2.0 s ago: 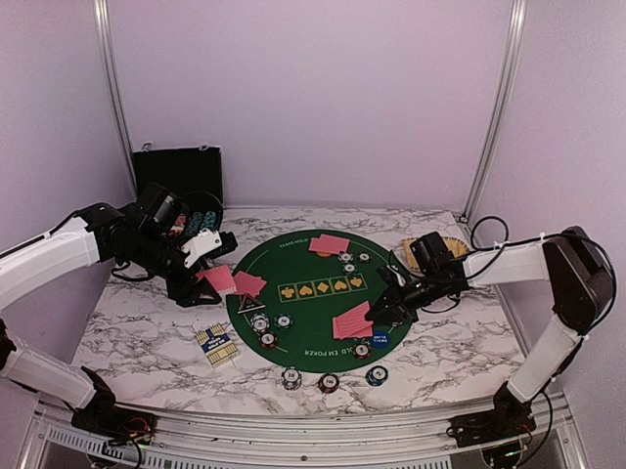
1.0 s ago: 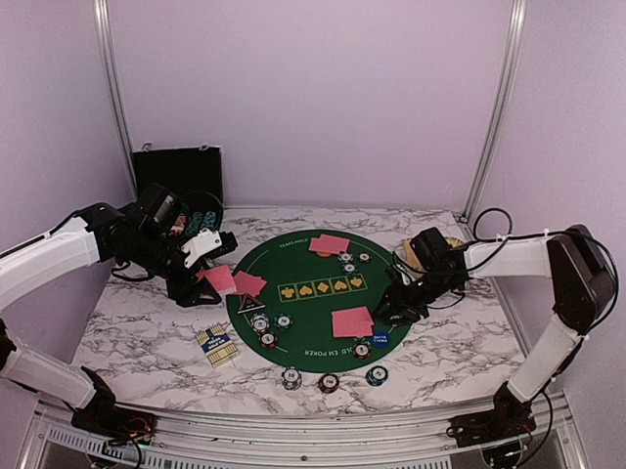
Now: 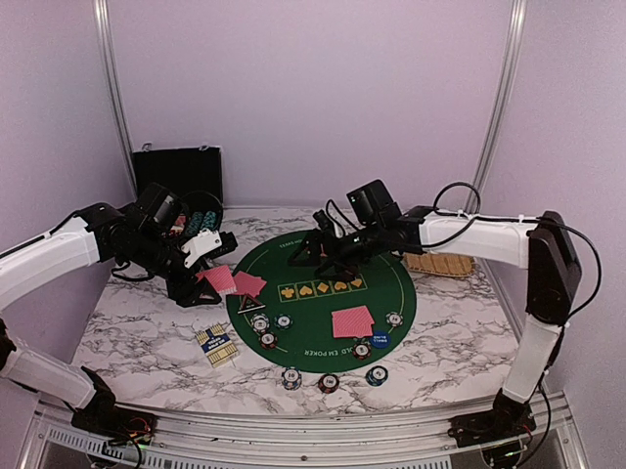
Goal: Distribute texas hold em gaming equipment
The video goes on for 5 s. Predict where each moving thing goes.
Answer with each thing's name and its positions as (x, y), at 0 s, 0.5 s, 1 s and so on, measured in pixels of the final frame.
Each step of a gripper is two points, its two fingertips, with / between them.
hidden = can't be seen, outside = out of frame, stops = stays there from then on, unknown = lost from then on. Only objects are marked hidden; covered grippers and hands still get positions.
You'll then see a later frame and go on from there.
robot's right gripper: (288, 264)/(313, 277) (242, 271)/(263, 289) (221, 268)/(239, 288) (204, 279)/(220, 298) (211, 283)/(223, 298) (224, 280)/(235, 293) (235, 279)/(241, 287) (243, 277)/(245, 280) (246, 277)/(246, 277) (255, 264)/(260, 272) (237, 272)/(247, 287)

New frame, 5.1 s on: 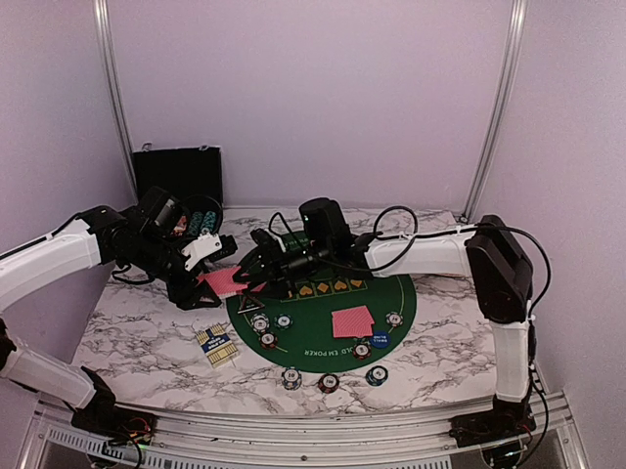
red-backed king card: (227, 279) (226, 279) (230, 278) (248, 272) (274, 264) (289, 255) hidden hidden hidden hidden hidden
robot's right gripper: (235, 280)/(243, 293) (236, 284)/(238, 288) (243, 285)/(243, 285) (265, 278)/(265, 278) (292, 272)/(292, 272) (313, 257)/(313, 257) (314, 257)/(314, 257) (310, 272)/(310, 272) (303, 292)/(303, 292) (303, 306)/(309, 292) (300, 293)/(315, 275)

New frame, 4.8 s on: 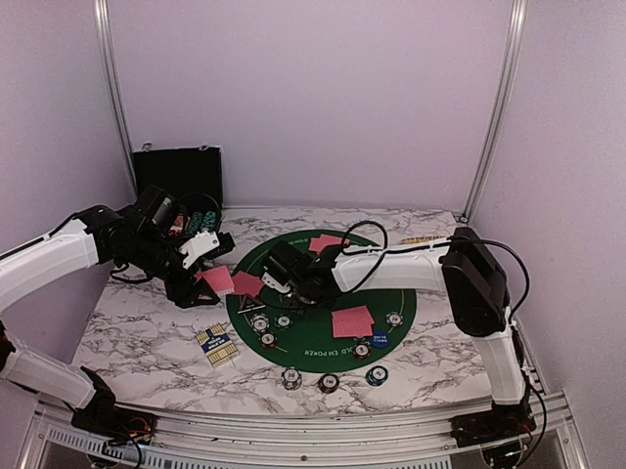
robot's right gripper: (299, 304)/(309, 284) (306, 270)/(326, 264) (298, 285)/(318, 286) (301, 286)/(320, 289) (297, 283)/(315, 287) (292, 279)/(309, 285) (281, 246)/(304, 257) (240, 258)/(260, 273) (220, 274)/(237, 291) (207, 279)/(221, 296) (209, 285)/(222, 301)

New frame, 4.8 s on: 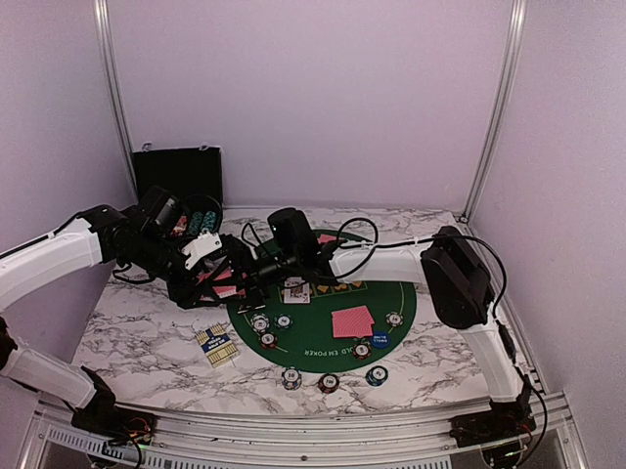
red-backed jack card: (218, 280) (221, 280) (225, 280) (228, 279) (235, 276) (254, 266) (285, 234) hidden hidden hidden hidden
robot's right gripper: (208, 285)/(221, 302) (216, 282)/(227, 296) (225, 278)/(233, 289) (234, 276)/(238, 282) (245, 272)/(245, 273) (267, 268)/(267, 268) (296, 229)/(296, 229) (308, 260)/(308, 259) (312, 278)/(312, 277) (306, 295)/(310, 284) (303, 301)/(312, 279)

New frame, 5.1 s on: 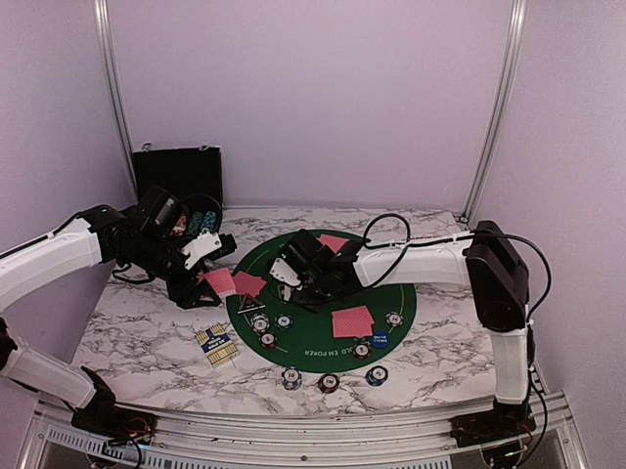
robot's right gripper: (302, 298)/(313, 275) (315, 258)/(336, 253) (314, 280)/(332, 281) (316, 288)/(333, 291) (311, 285)/(327, 289) (306, 281)/(320, 285) (301, 262)/(322, 268) (251, 257)/(275, 267) (235, 263)/(258, 277) (216, 267)/(233, 281) (204, 279)/(219, 293)

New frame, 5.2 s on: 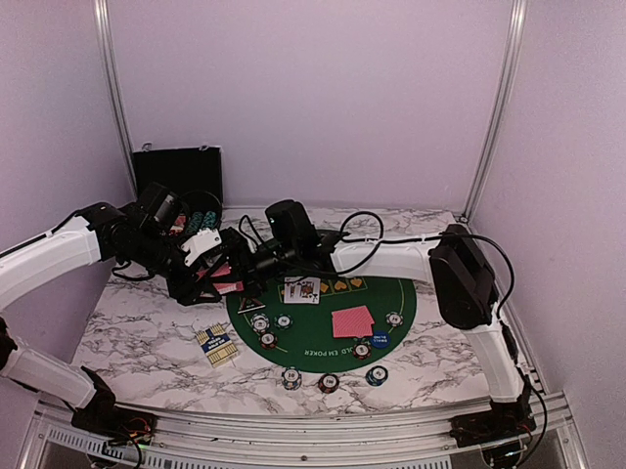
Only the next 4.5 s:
robot's right gripper: (205, 281)/(218, 293) (223, 278)/(233, 288) (234, 274)/(240, 281) (220, 278)/(231, 290) (226, 280)/(233, 289) (239, 274)/(244, 280) (236, 275)/(239, 279) (241, 277)/(241, 278) (234, 262)/(248, 280) (214, 286)/(229, 303)

